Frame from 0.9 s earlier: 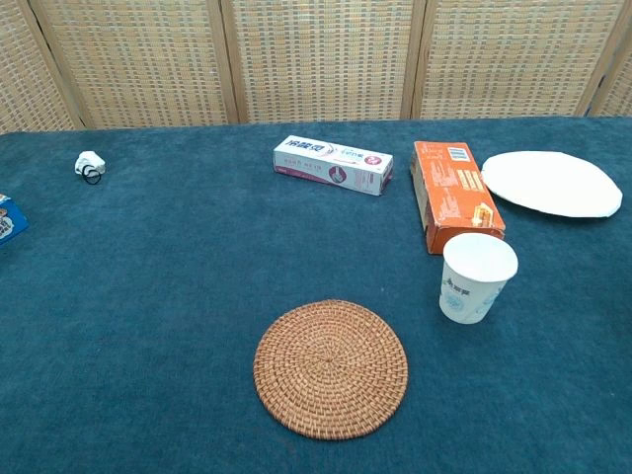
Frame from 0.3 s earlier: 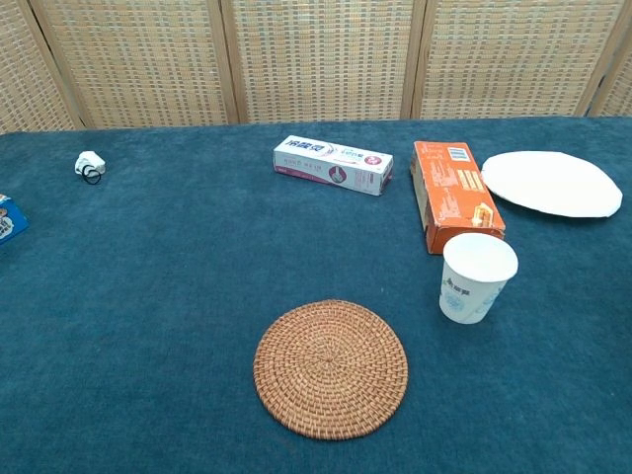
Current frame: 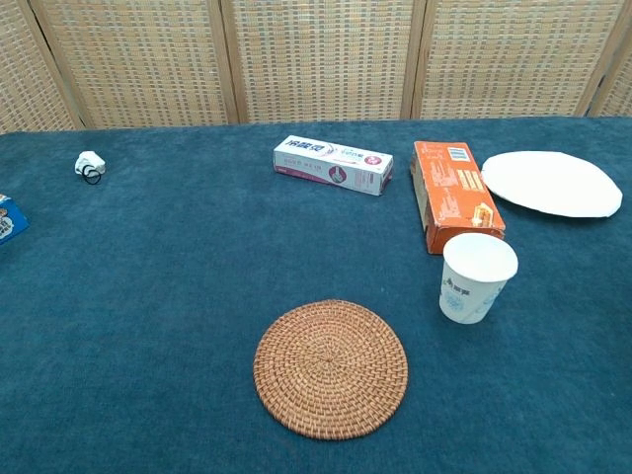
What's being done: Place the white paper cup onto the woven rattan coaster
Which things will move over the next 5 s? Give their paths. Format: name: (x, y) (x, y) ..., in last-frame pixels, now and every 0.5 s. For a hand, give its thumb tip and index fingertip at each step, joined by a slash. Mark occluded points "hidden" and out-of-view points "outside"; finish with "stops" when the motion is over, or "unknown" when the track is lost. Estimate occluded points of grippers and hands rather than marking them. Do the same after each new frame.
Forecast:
white paper cup: (476, 276) (476, 276) (476, 276) (476, 276) (476, 276) (476, 276) (481, 284) (438, 282) (360, 312) (333, 322) (324, 324)
five-fingered robot hand: outside outside (569, 297)/(497, 173) (492, 311)/(426, 204) (496, 304)/(439, 214) (506, 309)/(457, 236) (493, 312)/(462, 253) (451, 314)/(417, 251) (371, 346)/(342, 279) (348, 358)/(317, 289) (372, 355)/(320, 269)

